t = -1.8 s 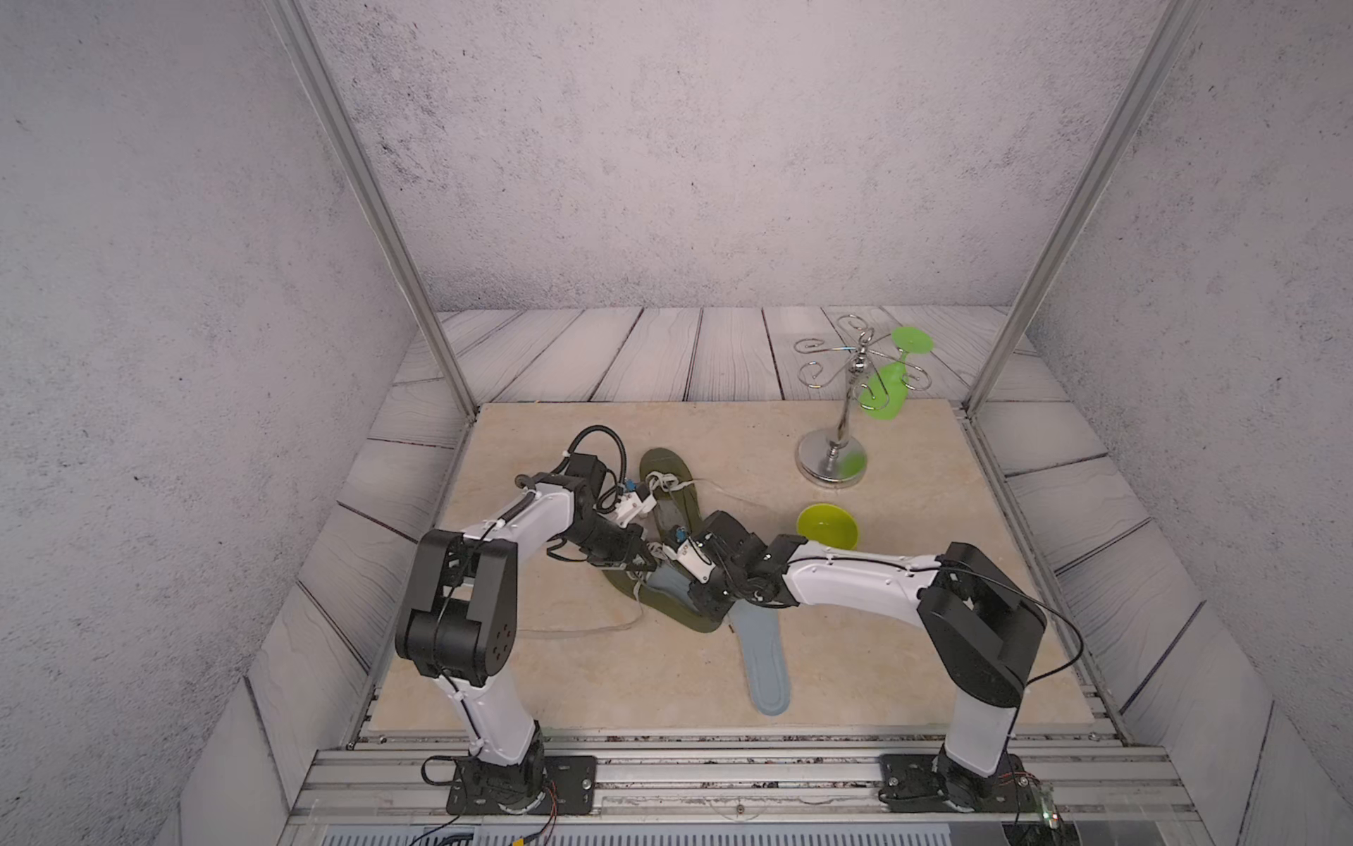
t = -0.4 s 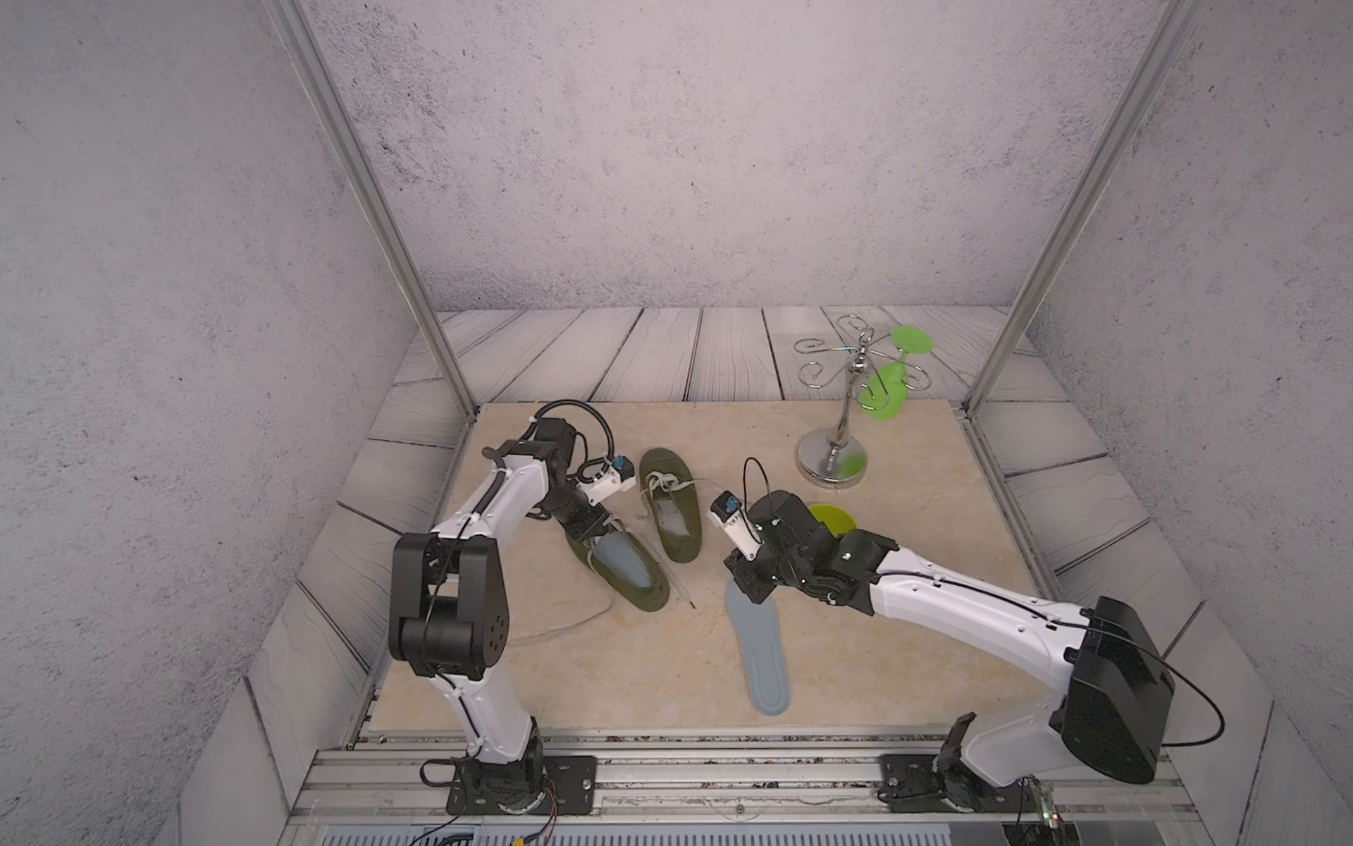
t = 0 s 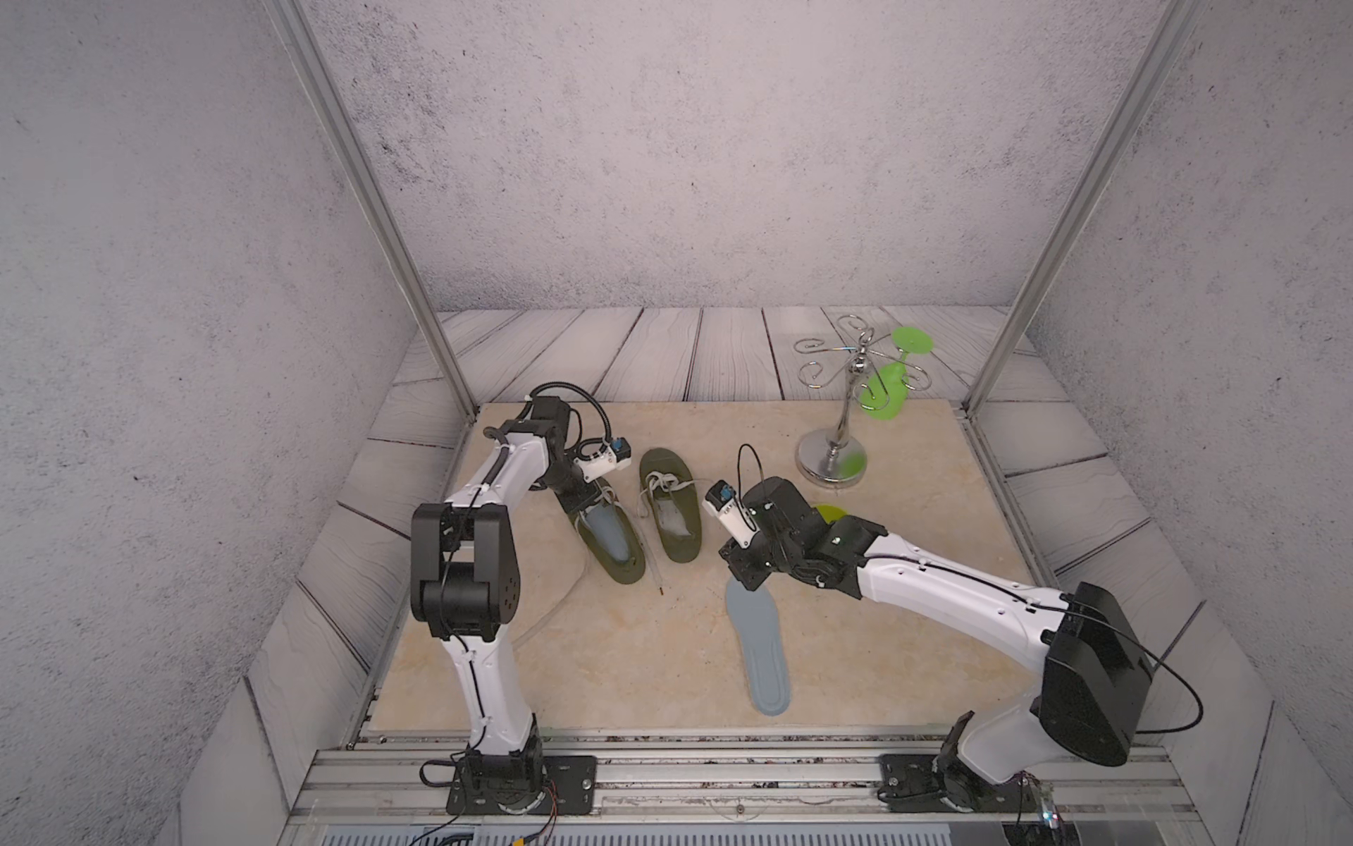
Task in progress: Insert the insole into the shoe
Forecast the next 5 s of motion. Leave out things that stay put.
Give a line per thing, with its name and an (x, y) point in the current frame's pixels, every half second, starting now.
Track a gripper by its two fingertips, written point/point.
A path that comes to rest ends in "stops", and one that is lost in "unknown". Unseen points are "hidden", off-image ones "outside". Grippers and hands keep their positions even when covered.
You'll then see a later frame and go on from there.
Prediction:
olive green shoe: (600, 529) (598, 503) (594, 495) stops
blue-grey insole: (602, 527) (600, 501) (598, 495) stops
robot's left gripper: (596, 502)/(596, 502) (593, 481)/(593, 482) (592, 476)/(592, 478) (575, 447)/(599, 485) (559, 426)/(595, 459) (535, 427)/(582, 446) (557, 443)/(578, 445) (579, 462)/(580, 462) (584, 456)/(584, 456) (593, 467)/(593, 467) (580, 458)/(583, 458)
robot's right gripper: (723, 553)/(730, 545) (722, 544)/(730, 536) (728, 543)/(736, 536) (733, 550)/(741, 543) (739, 553)/(747, 546) (746, 556)/(755, 549) (749, 552)/(759, 545) stops

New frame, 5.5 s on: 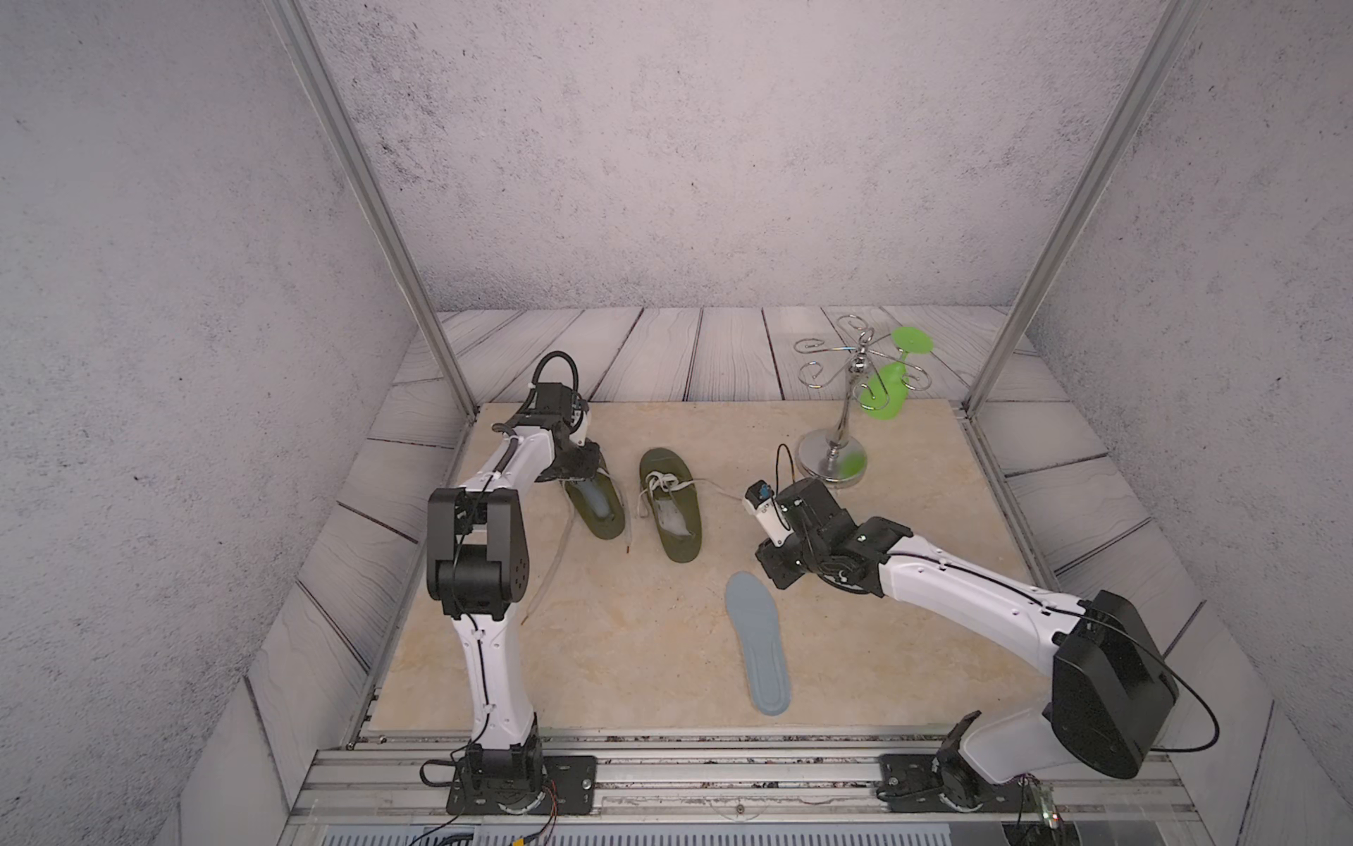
robot's left gripper: (586, 471)/(588, 471) (587, 483)/(591, 483) (583, 468)/(598, 469) (600, 489)/(600, 489) (595, 491)/(598, 493) (597, 504)/(601, 505) (592, 506)/(595, 508) (571, 499)/(581, 499) (557, 502)/(565, 499) (566, 516)/(570, 514) (569, 527)/(572, 525)
robot's right gripper: (759, 556)/(768, 549) (759, 557)/(769, 550) (763, 552)/(772, 545) (768, 554)/(778, 548) (772, 558)/(782, 552) (773, 561)/(783, 555) (773, 561)/(783, 555) (736, 532)/(747, 522) (622, 501)/(635, 489) (593, 524)/(613, 507) (583, 527)/(602, 510)

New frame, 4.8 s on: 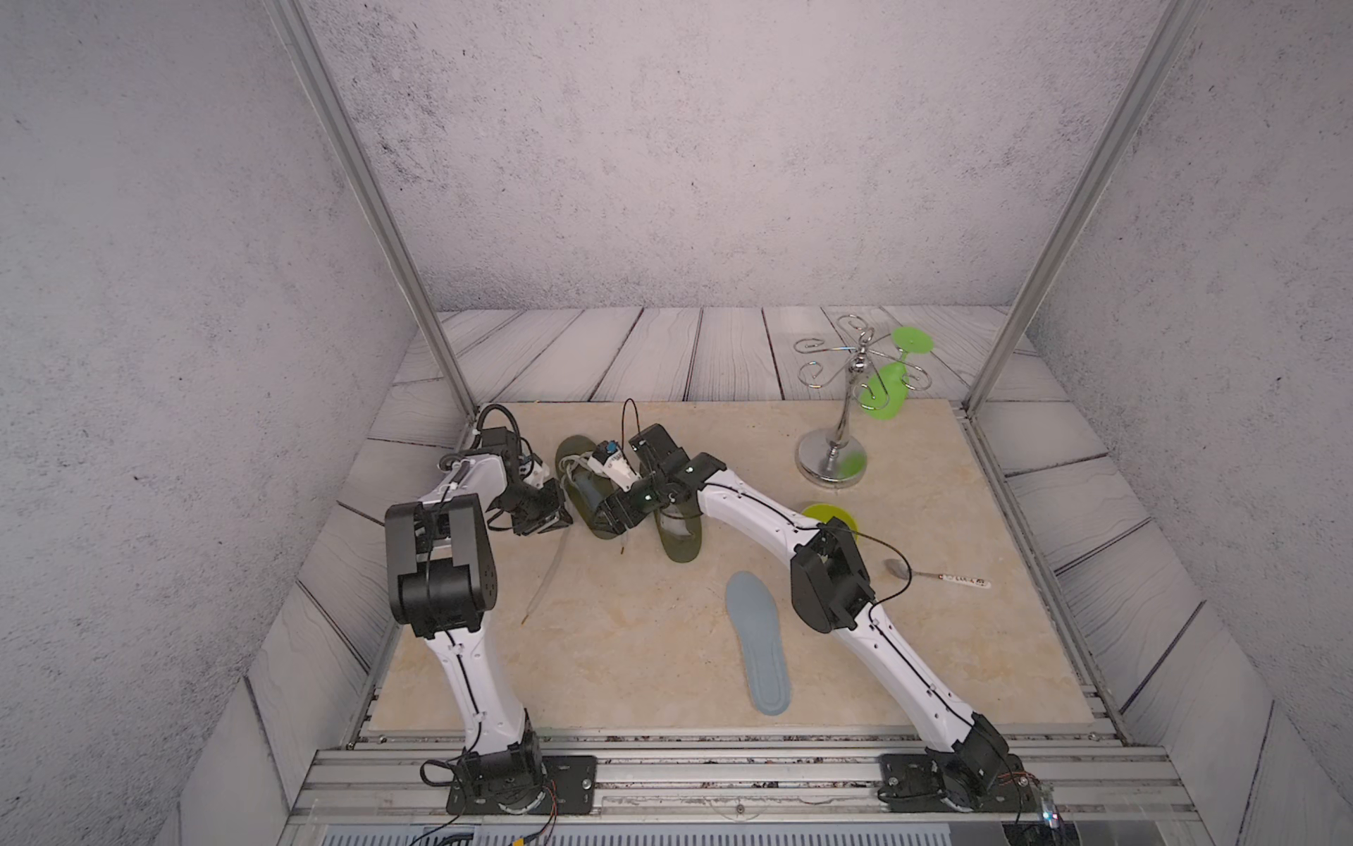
robot's right gripper: (588, 525)/(609, 508) (579, 532)/(599, 514) (578, 537)/(599, 519) (574, 551)/(591, 535) (572, 546)/(590, 534) (570, 527)/(592, 517) (567, 524)/(590, 516) (564, 530)/(584, 525) stops

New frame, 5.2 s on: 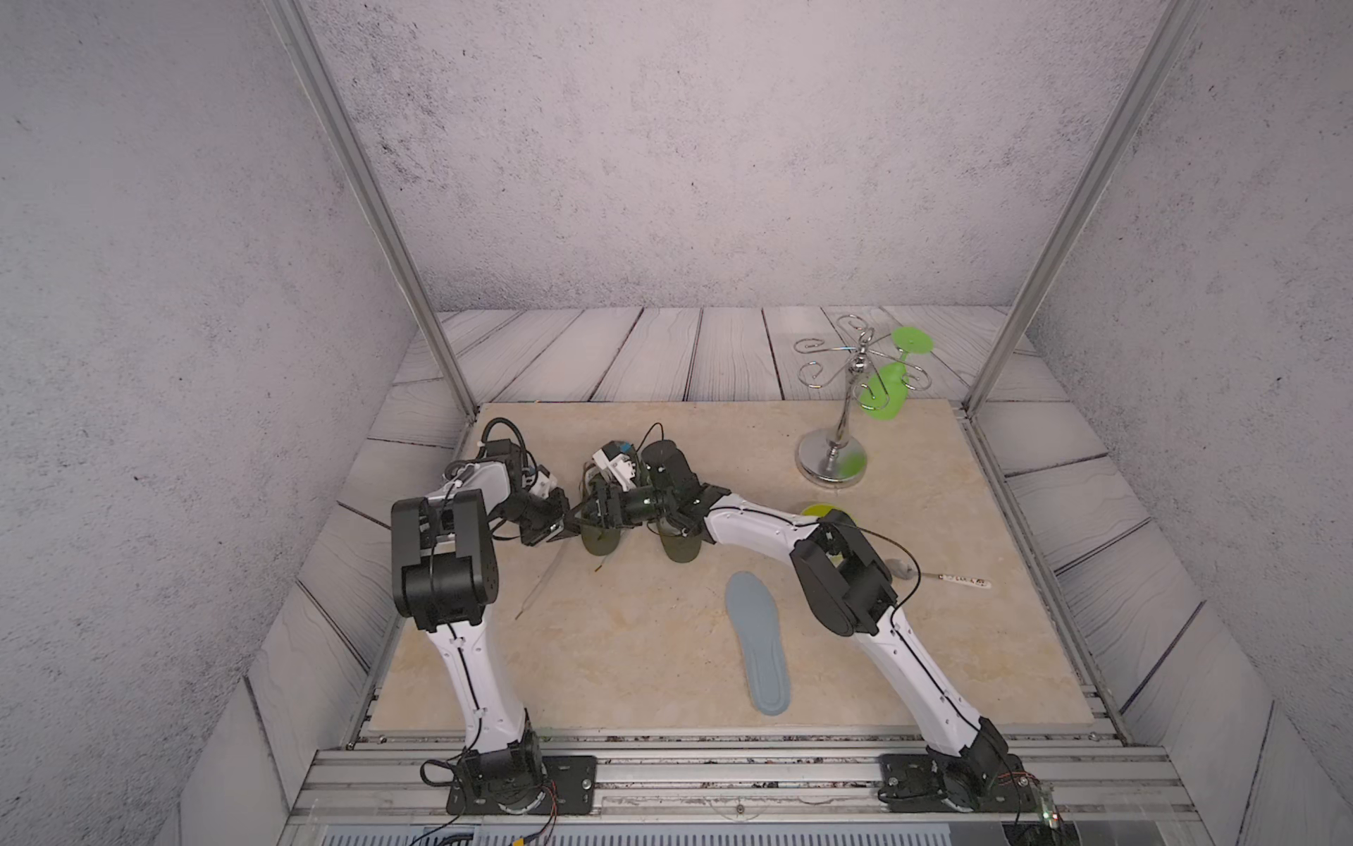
robot's left gripper: (579, 532)/(580, 532) (569, 508)/(572, 507) (584, 498)/(600, 494) (603, 516)/(624, 512) (603, 520)/(631, 516) (614, 517)/(639, 511) (616, 511)/(640, 505) (618, 510)/(641, 503) (603, 501)/(642, 491) (602, 525)/(648, 517) (622, 567)/(666, 560)
robot's right gripper: (565, 519)/(580, 520) (582, 506)/(602, 502) (646, 511)/(670, 503) (678, 516)/(703, 509) (685, 518)/(710, 511) (691, 518)/(716, 512) (695, 515)/(719, 508) (713, 535)/(739, 526) (749, 569)/(776, 559) (775, 629)/(802, 617) (773, 645)/(793, 636)

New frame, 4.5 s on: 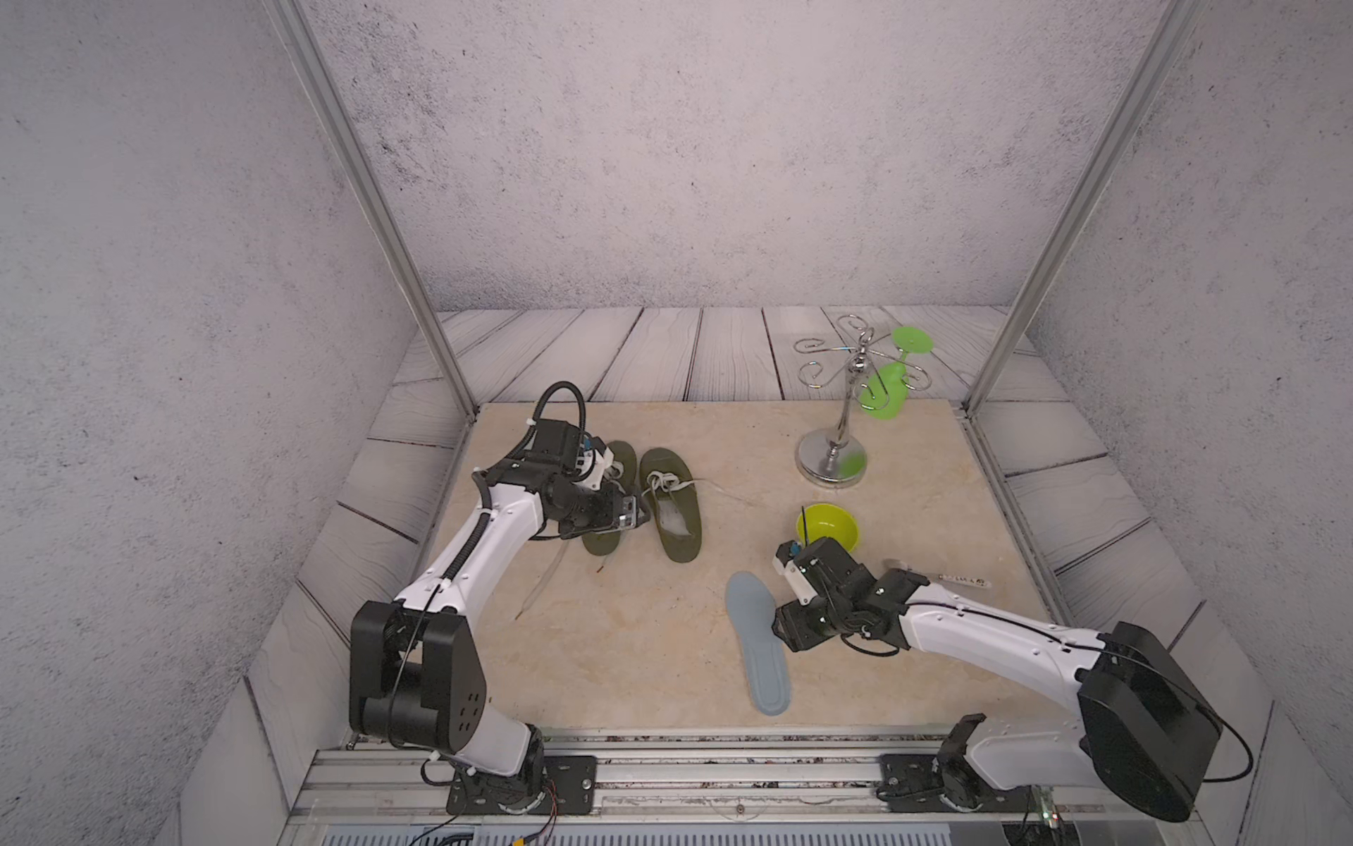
blue-grey insole: (757, 643) (757, 643) (756, 643) (750, 642) (748, 625) (745, 611) (748, 605) (761, 577) (762, 565) (761, 555) (759, 553)
robot's left gripper: (602, 525)/(648, 517) (622, 567)/(666, 560) (650, 589)/(688, 581) (681, 600)/(707, 592) (692, 604)/(714, 596) (707, 603)/(724, 596) (727, 587)/(727, 587) (736, 561)/(736, 561) (742, 539)/(742, 538) (739, 541)/(739, 541) (735, 547)/(735, 547)
robot's right gripper: (775, 629)/(802, 617) (773, 645)/(793, 636) (764, 648)/(779, 641) (769, 638)/(769, 638) (768, 615)/(768, 615) (765, 604)/(765, 604) (761, 600)/(772, 598) (764, 583)/(809, 559) (763, 584)/(810, 555) (761, 590)/(807, 562) (762, 593)/(806, 566)

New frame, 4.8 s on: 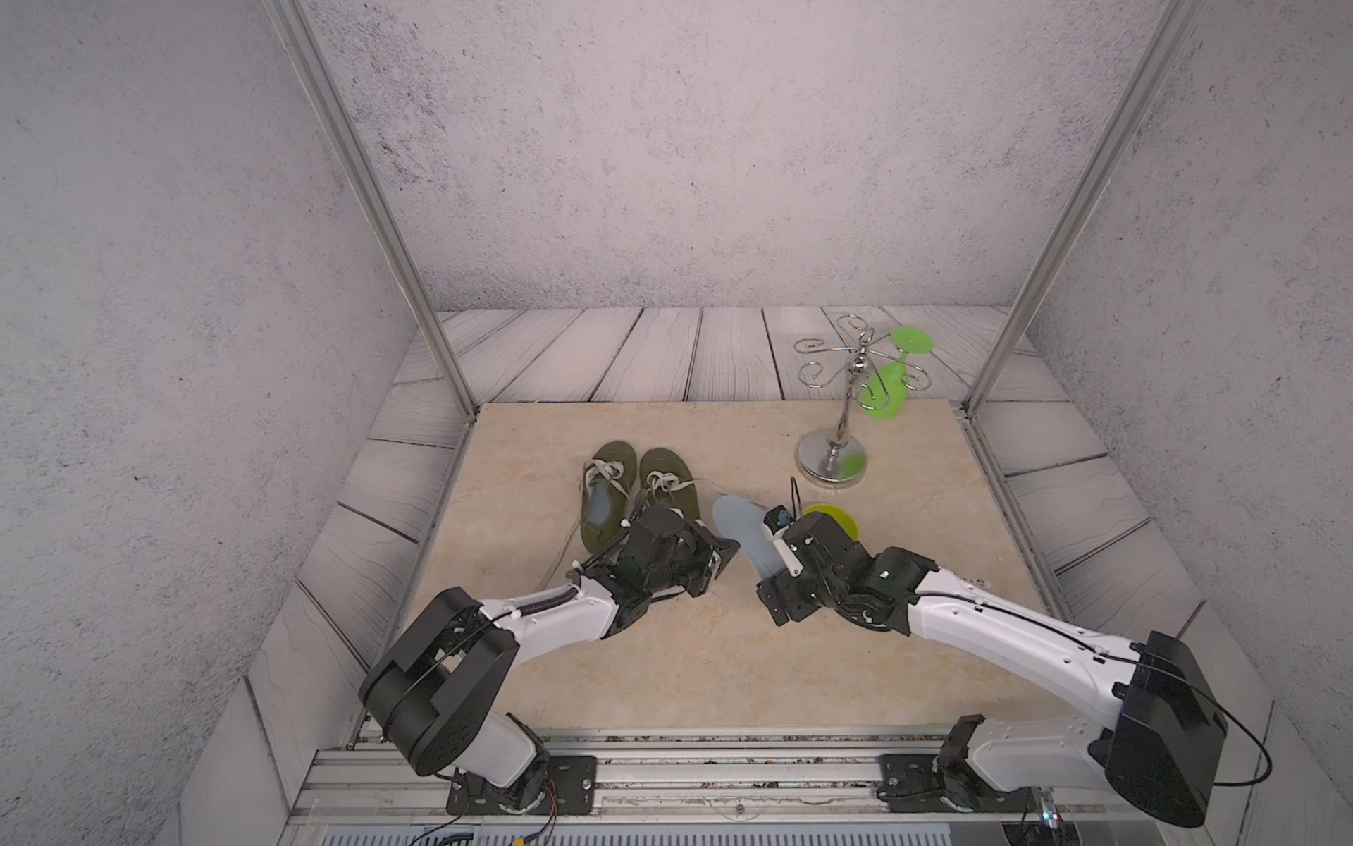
olive green shoe: (670, 503) (670, 503) (670, 503) (670, 503) (670, 503) (670, 503) (670, 503) (670, 503) (670, 502) (676, 511) (690, 534)
blue-grey insole: (759, 554) (760, 551) (761, 547) (778, 543) (801, 545) (810, 546) (812, 541) (815, 541) (816, 540) (810, 538) (801, 551)
robot's left gripper: (736, 545)/(736, 544) (736, 544)/(736, 544) (730, 561)/(739, 542) (675, 514)/(702, 498) (666, 492)/(689, 508) (662, 495)/(672, 511) (660, 495)/(668, 510) (661, 490)/(668, 505) (663, 495)/(663, 495) (669, 487)/(669, 487) (686, 508)/(686, 508)
robot's right gripper: (761, 592)/(805, 566) (765, 592)/(805, 566) (774, 586)/(799, 570) (789, 580)/(810, 569) (816, 583)/(838, 573) (819, 578)/(840, 569) (822, 576)/(843, 567) (825, 574)/(846, 565) (827, 570)/(847, 562) (820, 570)/(838, 561) (813, 579)/(829, 572)

